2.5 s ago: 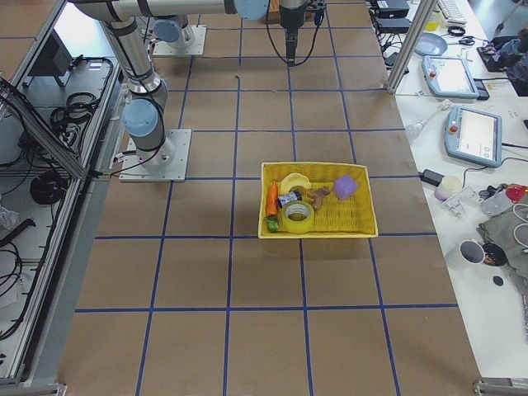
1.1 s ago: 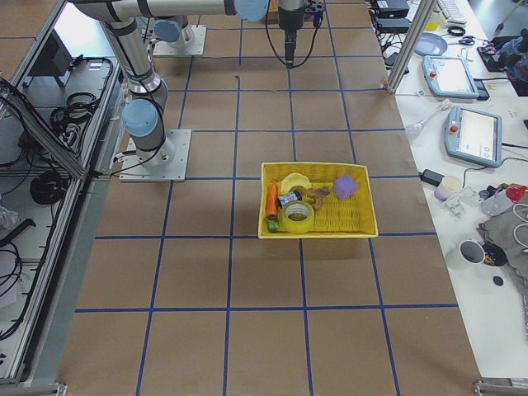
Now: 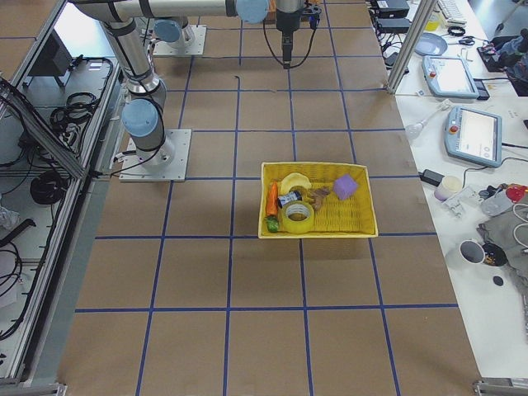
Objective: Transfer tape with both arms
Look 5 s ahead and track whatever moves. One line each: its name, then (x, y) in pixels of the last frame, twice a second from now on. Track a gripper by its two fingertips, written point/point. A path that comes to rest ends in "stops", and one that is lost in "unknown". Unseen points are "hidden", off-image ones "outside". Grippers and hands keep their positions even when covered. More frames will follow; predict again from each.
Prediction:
yellow tape roll: (298, 217) (298, 217) (298, 217) (298, 217) (298, 217) (297, 217) (300, 209) (305, 196) (310, 179) (317, 136) (323, 93)
robot's right gripper: (287, 53)/(287, 68) (286, 56)/(286, 71) (296, 93)/(304, 110) (303, 153)/(315, 174) (298, 199)/(313, 219) (298, 211)/(313, 228) (305, 220)/(313, 228) (311, 220)/(316, 223) (323, 180)/(328, 183) (330, 120)/(334, 122) (329, 94)/(331, 97)

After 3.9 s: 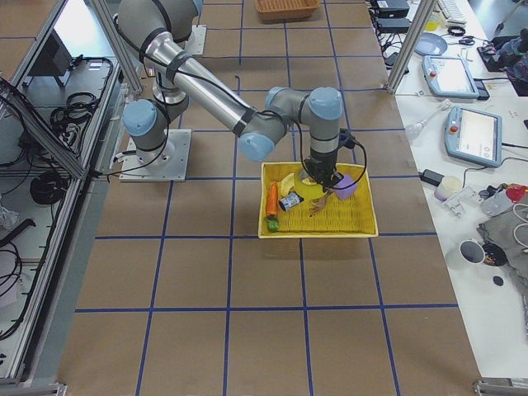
yellow tape roll: (309, 185) (316, 142) (323, 99) (325, 88) stops
robot's left gripper: outside outside outside outside outside outside outside outside outside/(293, 6) (311, 35)/(314, 43) (323, 61)/(327, 70)
robot's right gripper: (320, 189)/(325, 192) (330, 126)/(334, 128) (329, 96)/(331, 99) (342, 86)/(344, 89) (337, 89)/(339, 92) (333, 92)/(334, 96) (333, 78)/(340, 90) (326, 72)/(333, 87) (301, 68)/(304, 84) (289, 60)/(291, 76) (287, 56)/(290, 72)

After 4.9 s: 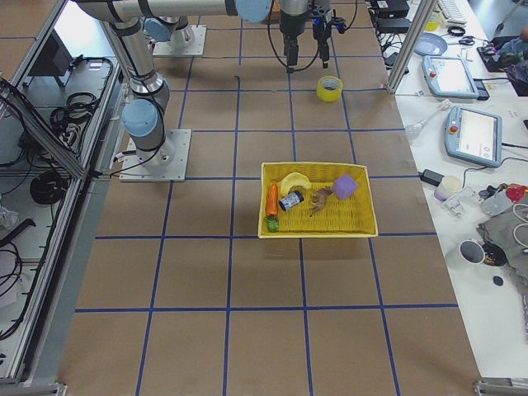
yellow tape roll: (329, 88) (329, 88) (328, 88) (325, 75) (320, 46) (316, 24) hidden hidden hidden (284, 6) (284, 6)
robot's left gripper: (322, 58)/(326, 67) (327, 69)/(330, 79) (326, 77)/(328, 83) (325, 78)/(326, 80) (321, 46)/(322, 48) (312, 7)/(312, 9) outside outside outside outside outside
robot's right gripper: (287, 56)/(290, 73) (288, 56)/(290, 73) (288, 57)/(290, 73) (295, 54)/(298, 70) stops

